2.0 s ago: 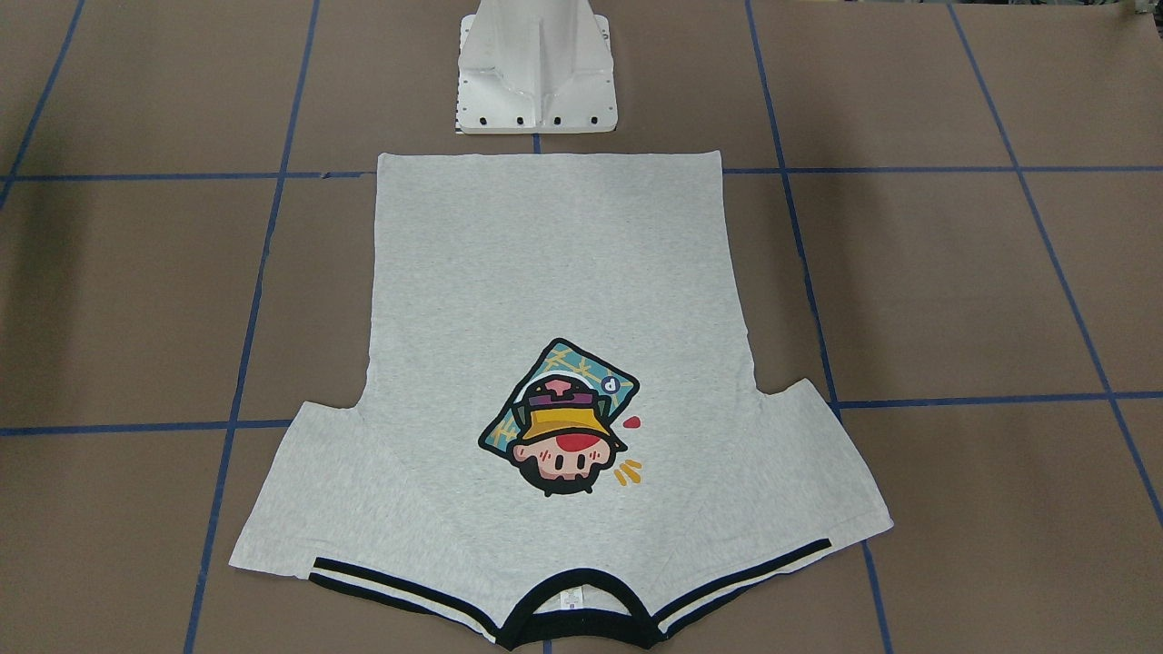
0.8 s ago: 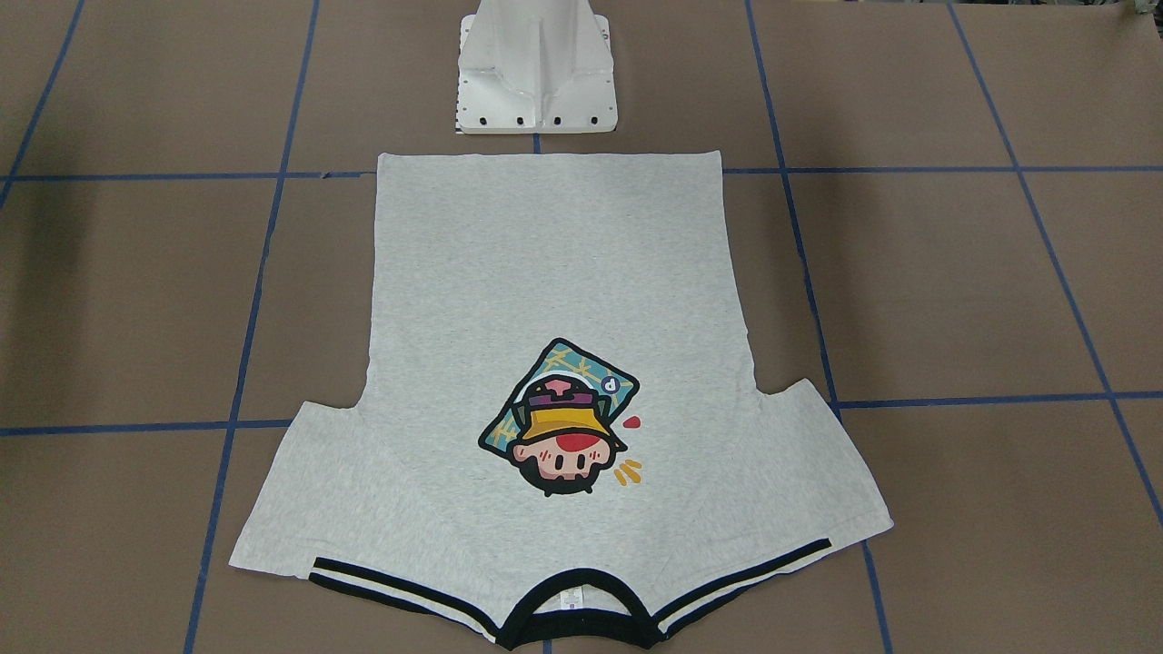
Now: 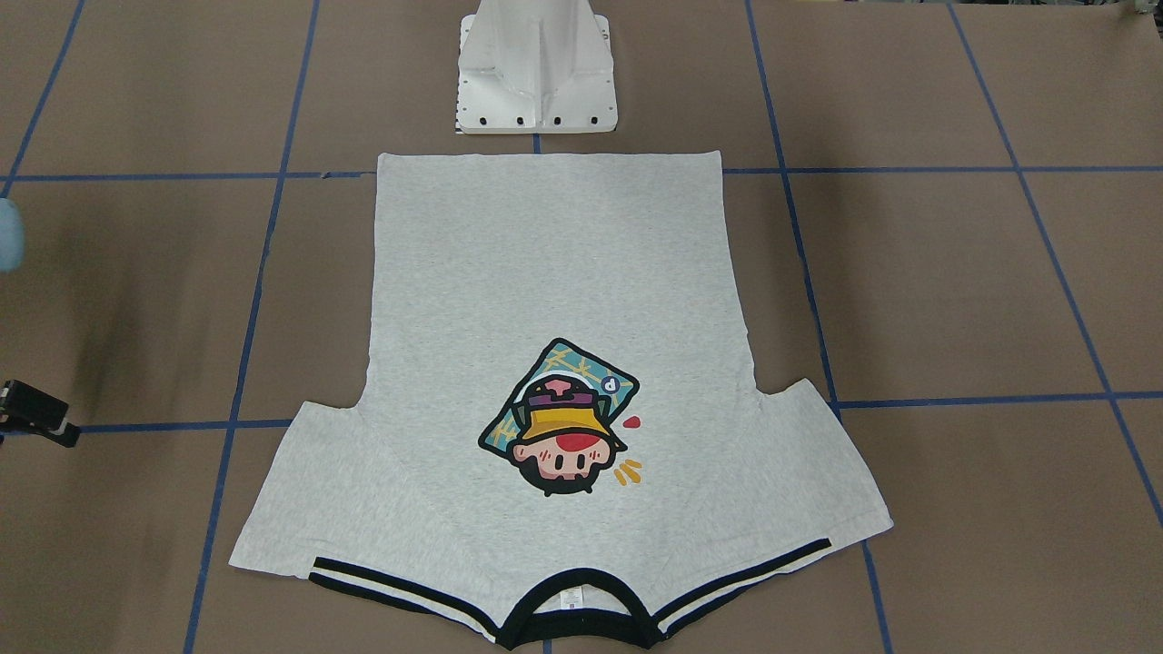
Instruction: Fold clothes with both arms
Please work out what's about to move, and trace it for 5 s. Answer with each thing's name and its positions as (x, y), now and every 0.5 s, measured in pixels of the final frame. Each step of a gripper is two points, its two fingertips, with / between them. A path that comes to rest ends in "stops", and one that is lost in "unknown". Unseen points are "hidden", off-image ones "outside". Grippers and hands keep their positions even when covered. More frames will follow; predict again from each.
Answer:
robot's right gripper: (71, 439)/(0, 446) (203, 505)/(133, 505) (258, 549)/(194, 544) (272, 565)/(218, 558) (266, 566)/(231, 561) (248, 565)/(248, 565) (259, 561)/(259, 561) (350, 532)/(350, 532) (426, 545)/(426, 545) (430, 559)/(429, 559) (479, 538)/(447, 532)

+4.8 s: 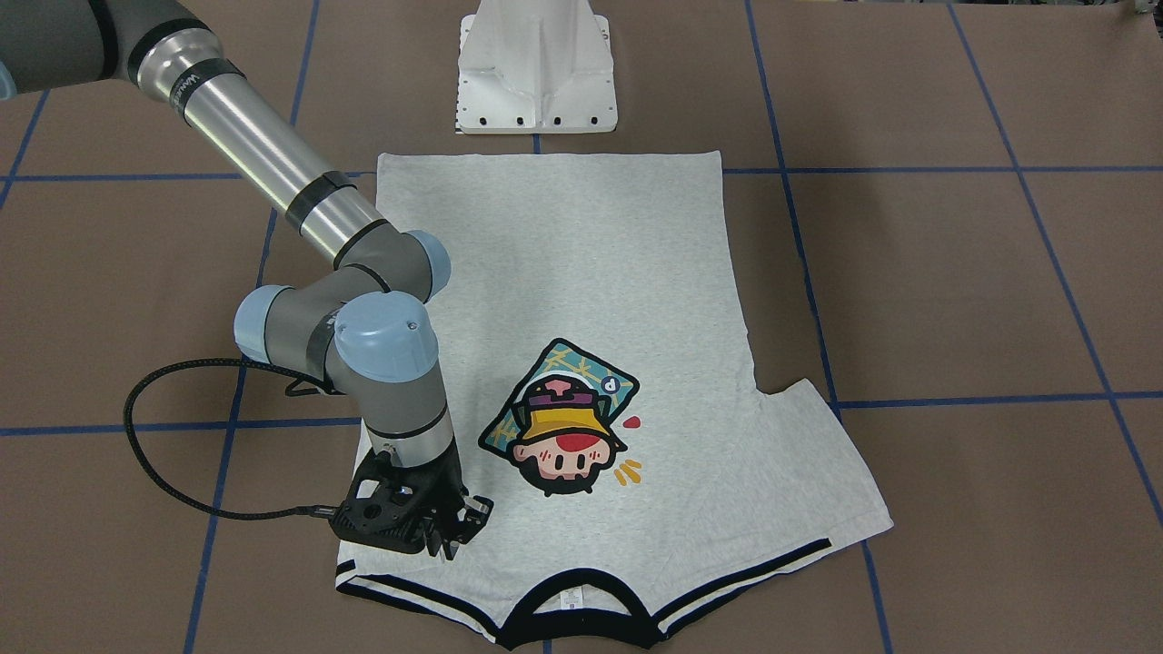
robot's left gripper: outside outside/(1100, 307) (1011, 424)/(951, 415) (922, 497)/(867, 497) (893, 514)/(857, 514) (874, 515)/(873, 515) (831, 511)/(830, 511) (697, 500)/(695, 500) (689, 531)/(688, 531) (689, 536)/(671, 538) (696, 471)/(656, 470)
robot's right gripper: (452, 554)/(440, 551) (481, 483)/(418, 476) (403, 345)/(341, 346) (378, 318)/(317, 320) (374, 320)/(313, 322) (375, 321)/(314, 324) (376, 322)/(315, 324) (376, 324)/(315, 326) (376, 327)/(315, 328) (374, 328)/(313, 329) (400, 299)/(338, 293)

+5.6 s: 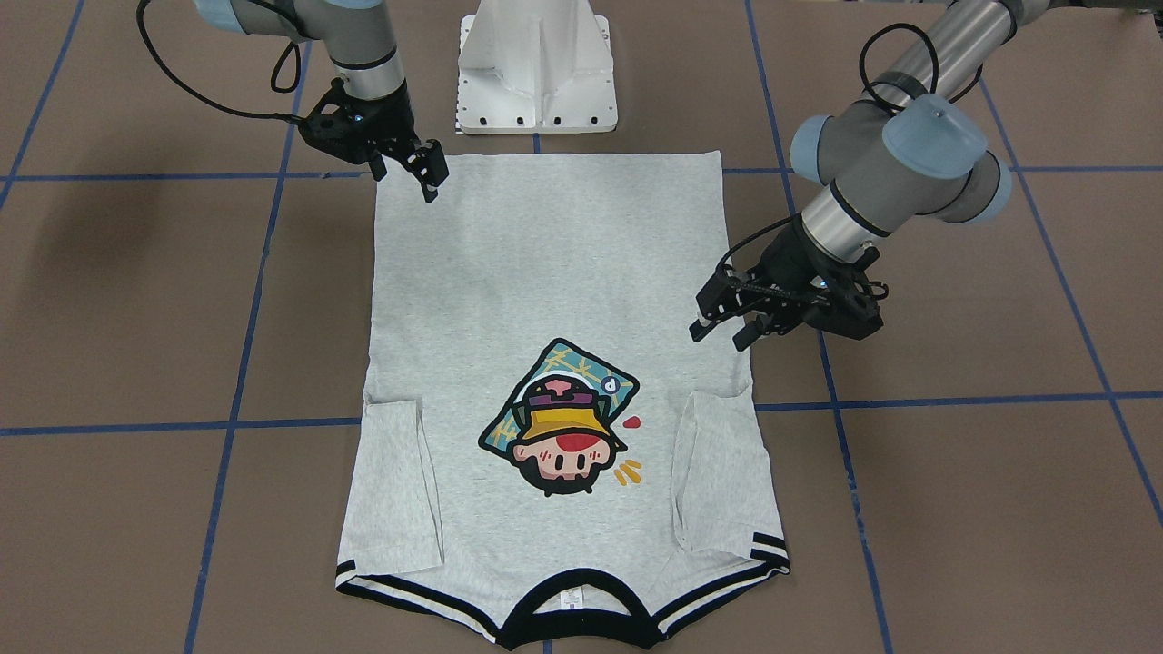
robot's left gripper: (735, 347)/(694, 337) (776, 264)/(728, 248) (780, 258)/(732, 245) (779, 257)/(732, 244) (780, 258)/(732, 245) (746, 238)/(702, 233) (732, 174)/(690, 176) (735, 152)/(695, 164) (720, 145)/(691, 155) (718, 146)/(698, 154) (720, 151)/(699, 159)
robot's right gripper: (429, 200)/(384, 181) (411, 173)/(372, 148) (405, 172)/(372, 146) (405, 175)/(374, 150) (395, 166)/(385, 158) (393, 158)/(392, 157) stops

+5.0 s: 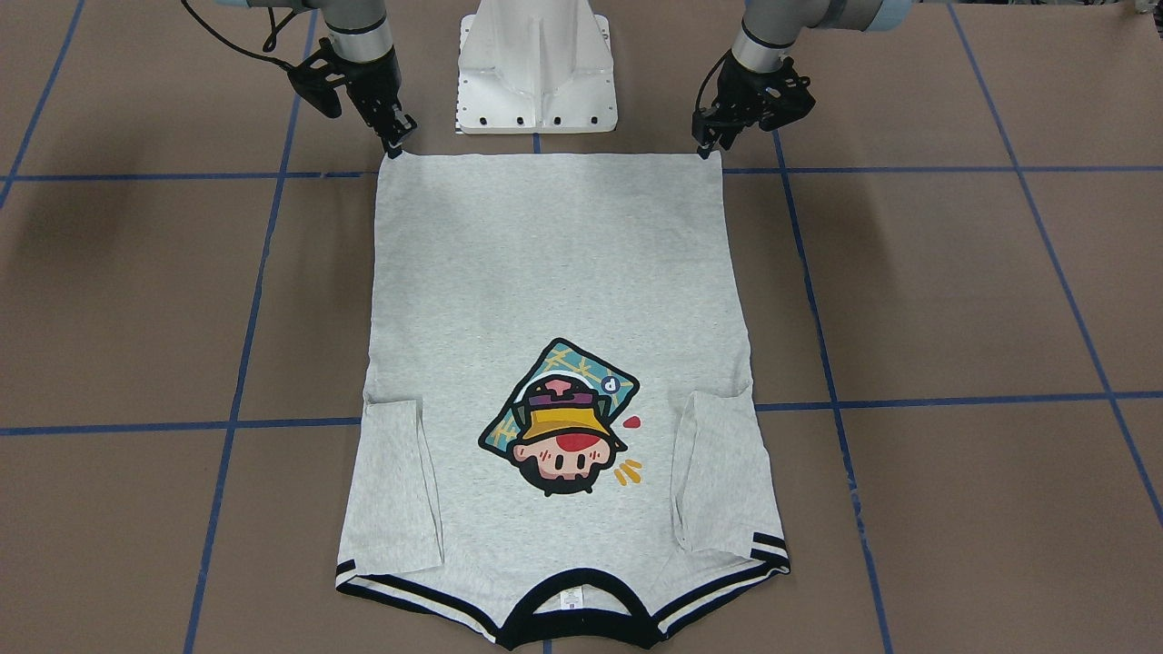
grey cartoon-print T-shirt: (560, 394) (560, 394) (559, 392) (557, 384) (554, 376) (553, 380) (556, 422) (559, 449) (560, 459) stops
robot's left gripper: (720, 152)/(700, 160) (719, 156)/(703, 162) (709, 155)/(709, 155) (698, 124)/(698, 125) (692, 95)/(692, 95) (695, 156)/(695, 156) (737, 299)/(737, 299) (782, 414)/(781, 414) (790, 467)/(789, 467) (800, 494)/(799, 494) (799, 513)/(798, 513)
robot's right gripper: (395, 157)/(394, 156) (394, 157)/(393, 157) (394, 157)/(393, 156) (383, 142)/(382, 141) (370, 132)/(369, 131) (371, 186)/(371, 186) (357, 305)/(356, 305) (354, 422)/(352, 422) (346, 485)/(344, 485) (344, 522)/(342, 521) (336, 537)/(335, 536)

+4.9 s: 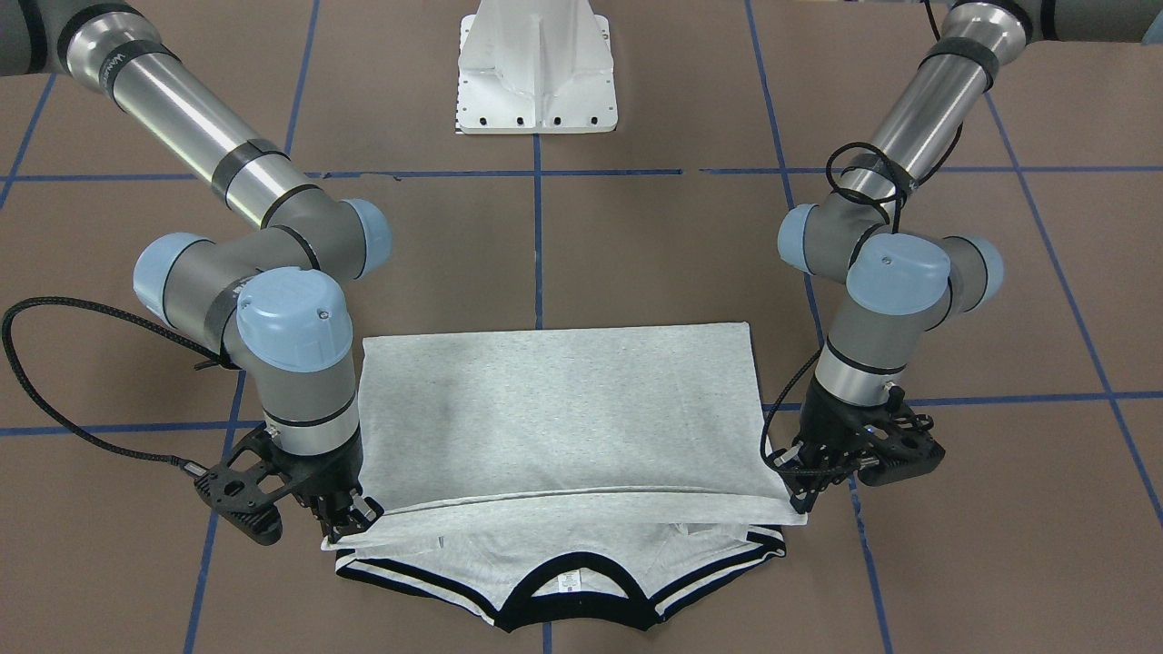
grey cartoon-print T-shirt: (561, 467) (561, 468) (562, 469) (562, 470) (563, 470) (563, 470) (563, 470) (563, 470) (541, 439) (492, 368) (470, 316)
robot's left gripper: (800, 509)/(799, 509) (796, 517)/(795, 517) (796, 518)/(795, 519) (814, 519)/(789, 525) (815, 515)/(789, 521) (817, 513)/(791, 520) (818, 512)/(792, 519) (820, 512)/(794, 519) (821, 508)/(795, 514) (794, 446)/(769, 449) (756, 357)/(735, 358)
robot's right gripper: (337, 535)/(336, 534) (330, 538)/(329, 537) (332, 543)/(328, 540) (347, 558)/(306, 529) (372, 433)/(328, 404) (378, 358)/(339, 331) (384, 356)/(349, 330) (378, 349)/(368, 342) (373, 338)/(372, 337) (361, 210)/(360, 209) (374, 61)/(373, 60)

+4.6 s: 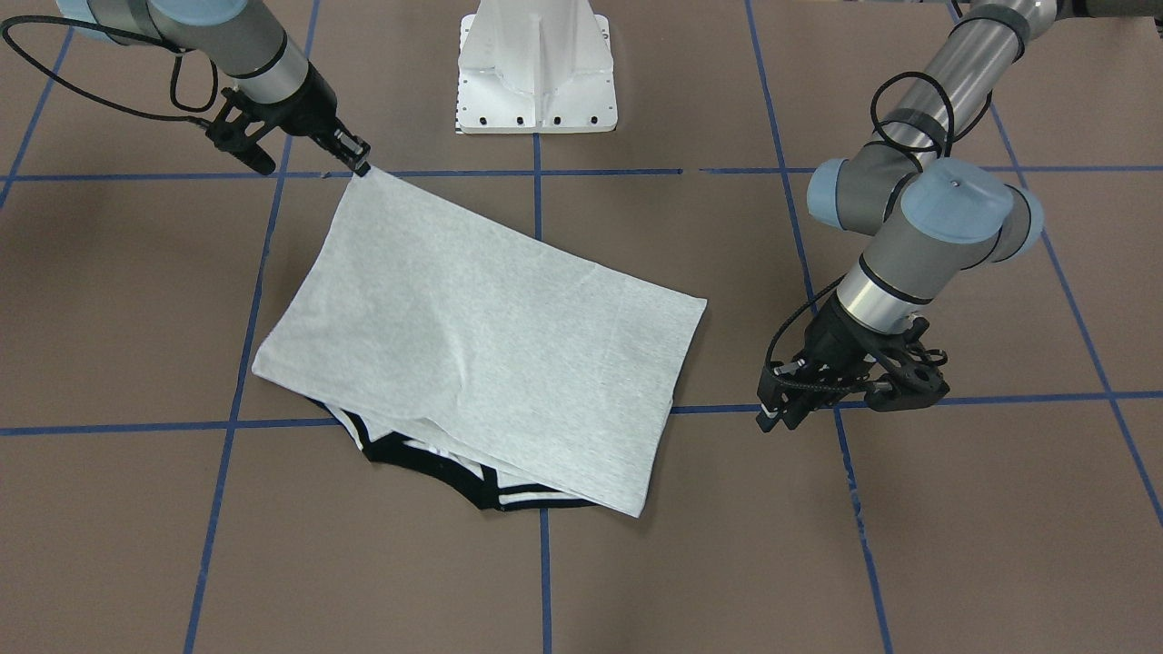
grey cartoon-print T-shirt: (480, 351) (467, 305) (454, 260) (447, 236) (448, 236) (455, 240) (462, 243) (482, 260) (530, 310) (548, 338) (566, 367)
robot's left gripper: (786, 426)/(762, 429) (746, 334)/(724, 335) (686, 243)/(663, 246) (652, 199)/(630, 206) (642, 203)/(620, 211) (639, 221)/(619, 230) (642, 238)/(632, 242) (669, 276)/(668, 276) (715, 400)/(714, 401) (727, 525)/(726, 525) (727, 530)/(707, 542)
robot's right gripper: (365, 169)/(364, 168) (375, 46)/(373, 46) (378, 81)/(347, 61) (382, 194)/(341, 160) (376, 269)/(339, 237) (380, 273)/(343, 242) (385, 272)/(348, 241) (392, 268)/(355, 238) (393, 268)/(356, 238) (410, 267)/(372, 242) (464, 249)/(422, 230)

